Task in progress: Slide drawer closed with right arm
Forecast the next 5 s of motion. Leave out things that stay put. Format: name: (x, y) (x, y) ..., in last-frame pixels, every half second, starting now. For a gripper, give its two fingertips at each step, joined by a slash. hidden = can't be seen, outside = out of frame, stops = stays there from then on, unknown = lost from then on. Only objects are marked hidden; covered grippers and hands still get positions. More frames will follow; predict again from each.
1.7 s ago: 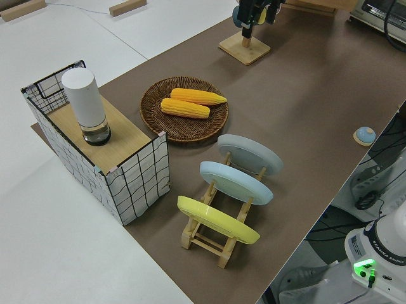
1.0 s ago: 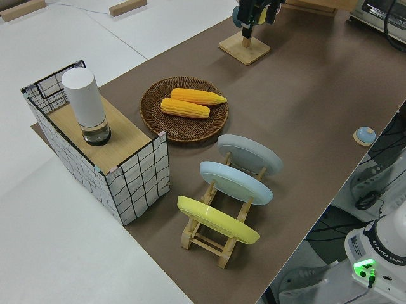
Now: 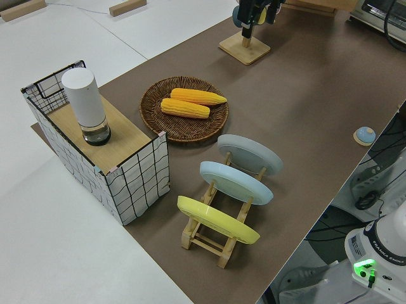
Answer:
right gripper: outside outside outside outside outside outside outside (331, 4)/(334, 5) (328, 4)/(331, 5) (324, 4)/(327, 4) (321, 3)/(324, 4)

